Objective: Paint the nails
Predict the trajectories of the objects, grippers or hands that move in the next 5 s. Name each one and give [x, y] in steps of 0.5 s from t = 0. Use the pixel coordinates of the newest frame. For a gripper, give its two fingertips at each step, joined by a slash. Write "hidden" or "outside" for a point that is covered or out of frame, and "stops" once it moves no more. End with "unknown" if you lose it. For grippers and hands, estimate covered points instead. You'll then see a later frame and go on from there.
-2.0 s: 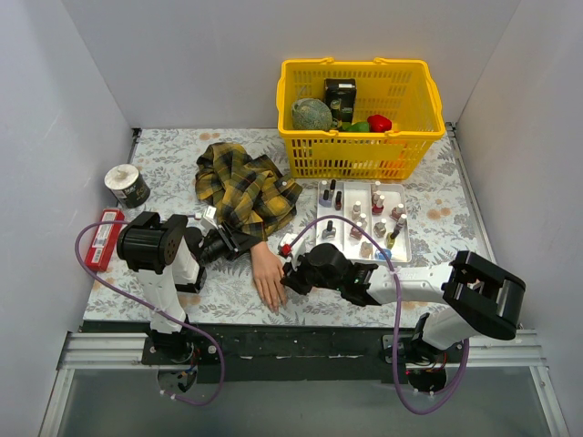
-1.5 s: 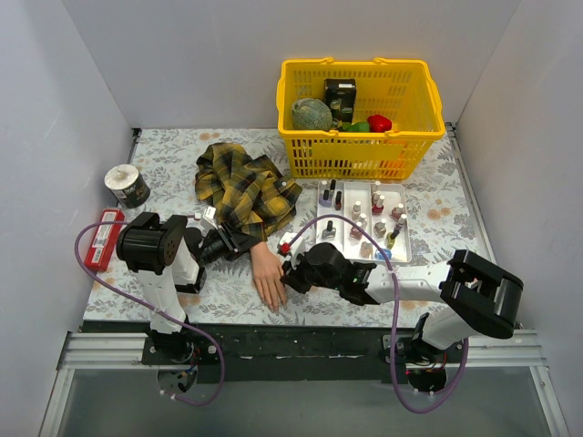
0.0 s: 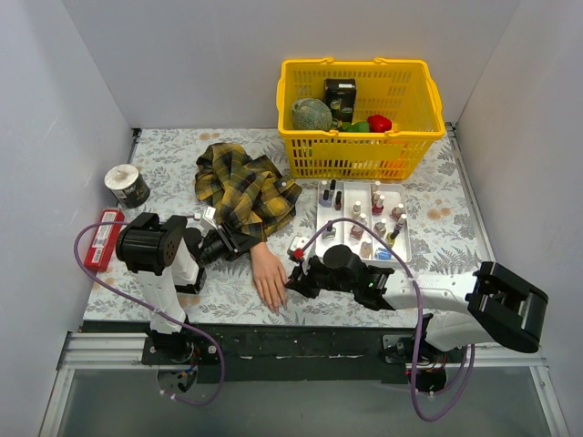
black nail polish brush cap: [288, 285] [281, 295] [275, 303] [274, 303] [274, 304] [276, 305] [276, 307] [276, 309] [274, 310] [272, 308] [273, 304]
robot's right gripper: [285, 284]/[287, 280] [278, 301]/[279, 297] [271, 302]/[272, 298] [270, 302]/[271, 298] [270, 302]/[271, 298] [273, 303]/[274, 299] [273, 305]/[274, 301] [272, 308]/[273, 304] [272, 310]/[272, 305] [269, 307]/[270, 303] [270, 301]/[271, 297]

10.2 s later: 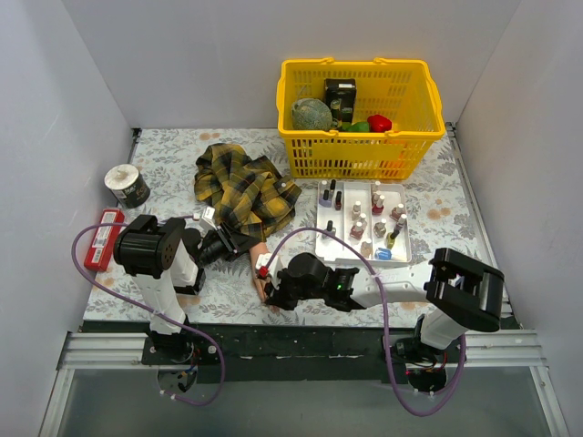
black nail polish brush cap: [268, 302] [270, 301] [263, 298] [259, 297] [259, 297] [260, 296] [259, 296] [258, 295] [258, 295] [259, 298] [260, 300]
robot's right gripper: [265, 299]/[266, 295] [266, 300]/[267, 295] [264, 298]/[265, 294] [255, 295]/[257, 291] [257, 297]/[259, 293] [257, 295]/[258, 291] [256, 293]/[257, 289] [254, 293]/[255, 289] [255, 294]/[257, 290] [256, 296]/[257, 292] [258, 299]/[259, 295]

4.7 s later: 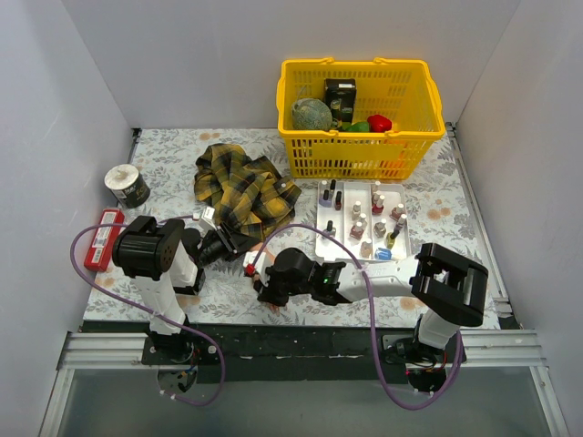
black nail polish brush cap: [260, 299] [260, 301] [260, 301] [258, 299] [257, 297] [258, 293] [263, 289] [275, 282] [291, 270] [315, 255] [333, 248]
robot's left gripper: [256, 243]/[259, 240] [256, 243]/[259, 240] [256, 243]/[259, 240] [256, 243]/[259, 240] [256, 243]/[259, 240] [256, 243]/[259, 240] [255, 243]/[259, 240] [243, 240]/[256, 232] [236, 247]/[253, 235] [243, 248]/[260, 243] [265, 265]/[288, 268]
robot's right gripper: [258, 297]/[259, 293] [258, 300]/[259, 296] [257, 300]/[258, 296] [255, 298]/[256, 293] [255, 295]/[257, 291] [255, 292]/[256, 287] [261, 286]/[262, 281] [270, 280]/[272, 276] [288, 266]/[291, 262] [315, 250]/[318, 247] [335, 242]/[339, 241]

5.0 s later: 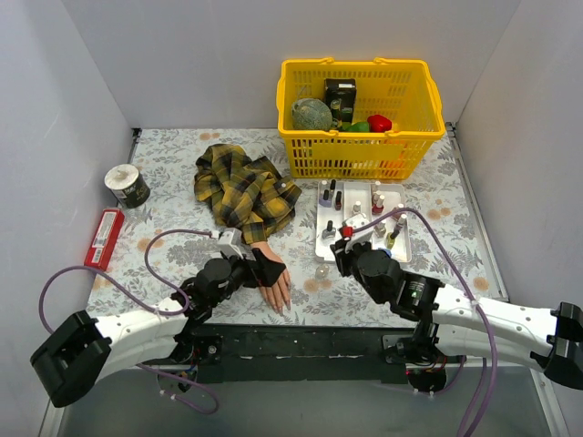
clear nail polish bottle: [322, 271] [322, 271] [322, 271] [322, 271] [322, 271] [322, 271] [322, 271] [323, 275] [324, 280] stops
black nail polish brush cap: [332, 248] [338, 246] [341, 246] [342, 247] [342, 247] [342, 246] [342, 246] [343, 253] [343, 266] [335, 272] [333, 274]
robot's left gripper: [262, 264]/[285, 265] [273, 262]/[297, 272] [289, 264]/[306, 279] [306, 266]/[323, 281] [312, 263]/[326, 275] [313, 265]/[326, 275] [317, 268]/[323, 274] [319, 274]/[324, 279] [321, 281]/[325, 287] stops
robot's right gripper: [333, 244]/[337, 242] [339, 243]/[343, 241] [340, 242]/[344, 241] [341, 243]/[345, 241] [341, 243]/[345, 241] [341, 243]/[345, 241] [341, 243]/[345, 241] [342, 250]/[346, 248] [342, 264]/[345, 262] [332, 272]/[335, 270] [332, 271]/[335, 268]

